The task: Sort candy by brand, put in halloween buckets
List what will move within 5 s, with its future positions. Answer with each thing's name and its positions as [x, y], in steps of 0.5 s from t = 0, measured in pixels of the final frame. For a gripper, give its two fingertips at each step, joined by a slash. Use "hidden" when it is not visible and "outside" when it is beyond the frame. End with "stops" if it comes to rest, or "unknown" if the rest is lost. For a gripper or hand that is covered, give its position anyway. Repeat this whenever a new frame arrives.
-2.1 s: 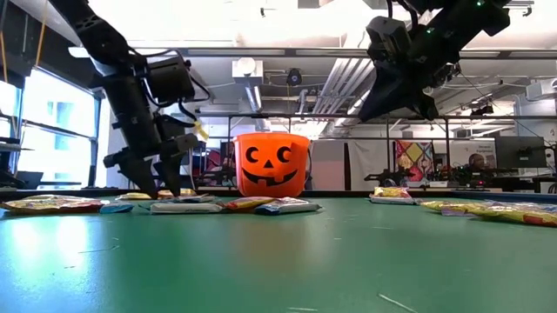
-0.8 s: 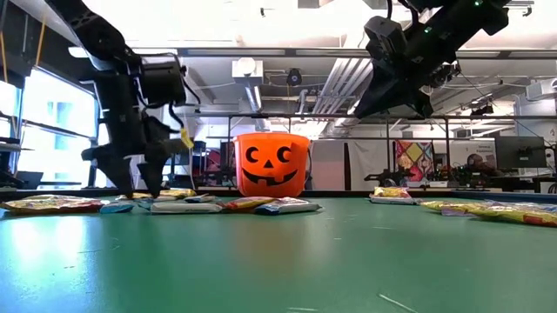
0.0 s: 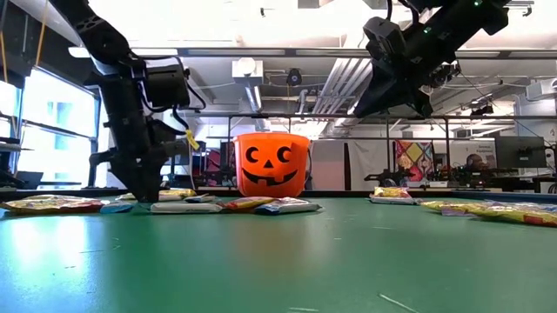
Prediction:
green and white candy bar: [145, 205] [153, 197] [172, 172] [197, 127] [221, 81] [230, 61] [229, 57] [230, 56] [242, 55] [291, 42] hidden
robot's left gripper: [141, 205]/[148, 206] [146, 195]/[149, 195] [163, 161]/[163, 161] [191, 112]/[191, 112] [211, 54]/[211, 54] [210, 48]/[210, 48] [206, 42]/[206, 42] [207, 41]/[207, 41] [216, 47]/[215, 35] [222, 46]/[220, 28] [221, 56]/[221, 41]
robot's right gripper: [355, 117]/[355, 117] [355, 117]/[355, 117] [350, 111]/[351, 112] [326, 73]/[332, 84] [285, 29]/[291, 37] [240, 51]/[242, 51] [227, 55]/[225, 59] [227, 58]/[227, 59] [238, 62]/[238, 62] [293, 50]/[293, 51] [375, 7]/[375, 9]

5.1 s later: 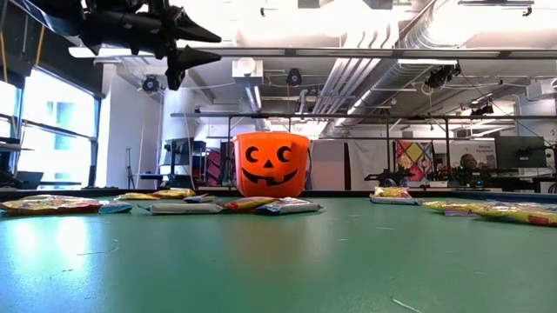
robot's left gripper: [221, 57]/[221, 42] [222, 60]/[222, 45] [222, 60]/[222, 46] [221, 62]/[223, 48] [221, 62]/[223, 48] [221, 62]/[223, 48] [221, 62]/[222, 48] [210, 82]/[209, 70] [195, 101]/[192, 89] stops
robot's right gripper: outside outside outside outside outside outside outside [337, 61]/[337, 61] [309, 144]/[313, 148] [304, 186]/[319, 196] [291, 197]/[304, 209]

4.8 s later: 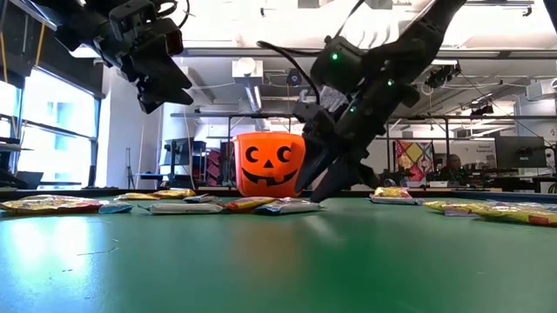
yellow and red candy packet: [249, 203] [245, 203] [240, 202] [235, 204] [235, 204] [235, 204] [235, 204] [229, 204] [223, 203] stops
silver candy bar with blue ends: [280, 203] [280, 203] [281, 195] [293, 204] [293, 204] [293, 204] [293, 204] [292, 200] [292, 195] [287, 199] [282, 203]
robot's right gripper: [296, 194]/[310, 205] [292, 200]/[299, 206] [293, 183]/[293, 183] [310, 126]/[310, 126] [292, 149]/[296, 154] [272, 184]/[267, 181] [284, 210]/[275, 205] [275, 208]/[273, 207] [271, 188]/[271, 188] [276, 139]/[276, 139] [311, 55]/[311, 55]

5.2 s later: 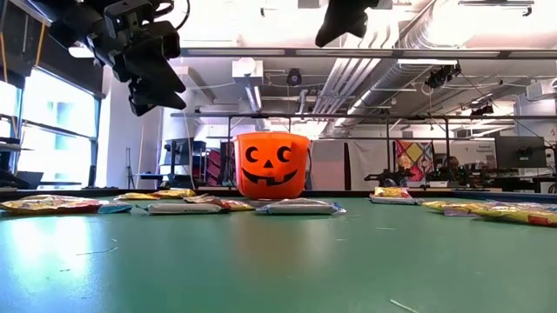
yellow and red candy packet: [220, 203] [220, 203] [220, 203] [220, 203] [222, 201] [229, 187] [236, 174] [238, 172] [233, 186] [228, 201] [224, 203]
silver candy bar with blue ends: [280, 204] [280, 204] [280, 204] [283, 204] [294, 204] [296, 204] stops
robot's left gripper: [184, 107]/[183, 93] [196, 127]/[193, 116] [234, 160]/[233, 155] [251, 185]/[248, 186] [266, 204]/[263, 208] [254, 211]/[254, 212] [263, 187]/[263, 187] [262, 173]/[261, 173] [269, 182]/[266, 184] [276, 185]/[274, 189] [275, 196]/[275, 202]
robot's right gripper: [320, 45]/[320, 45] [318, 92]/[318, 92] [330, 84]/[330, 84] [353, 98]/[353, 98] [354, 100]/[354, 100] [357, 102]/[357, 102] [362, 107]/[362, 107] stops

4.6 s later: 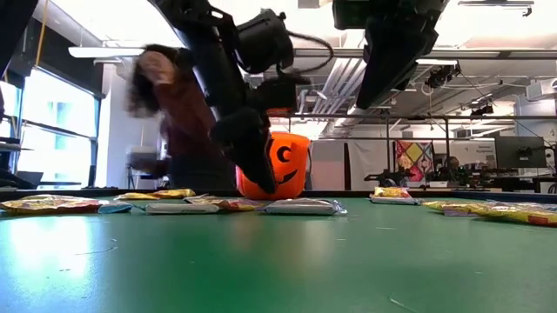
silver candy bar with blue ends: [300, 204] [300, 204] [300, 204] [300, 204] [300, 197] [300, 188] [310, 201] [313, 206] [313, 206] [313, 206] [315, 198]
robot's left gripper: [274, 190]/[271, 195] [275, 198]/[274, 203] [274, 208]/[273, 213] [272, 212]/[271, 212] [266, 208]/[266, 208] [276, 174]/[276, 174] [296, 143]/[296, 143] [292, 146]/[292, 146] [291, 153]/[291, 153] stops
robot's right gripper: [362, 108]/[362, 108] [360, 109]/[360, 109] [360, 109]/[360, 109] [361, 109]/[361, 109] [359, 110]/[359, 110] [355, 106]/[356, 111] [328, 100]/[336, 110] [328, 144]/[336, 150] [345, 199]/[349, 197] [327, 206]/[332, 206] [338, 222]/[341, 220]

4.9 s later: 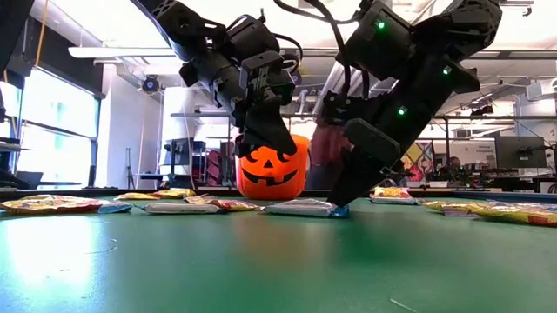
silver candy bar with blue ends: [314, 206] [317, 165] [321, 123] [324, 82] hidden hidden hidden hidden hidden hidden hidden
robot's left gripper: [294, 153]/[294, 153] [290, 123]/[290, 123] [282, 83]/[282, 83] [278, 75]/[278, 75] [279, 74]/[279, 74] [279, 74]/[279, 74] [279, 74]/[279, 74] [279, 74]/[279, 74] [279, 74]/[279, 74] [274, 76]/[274, 76] [273, 84]/[273, 84]
robot's right gripper: [332, 220]/[337, 217] [341, 222]/[342, 221] [324, 179]/[326, 180] [349, 65]/[349, 65] outside outside outside outside outside outside outside

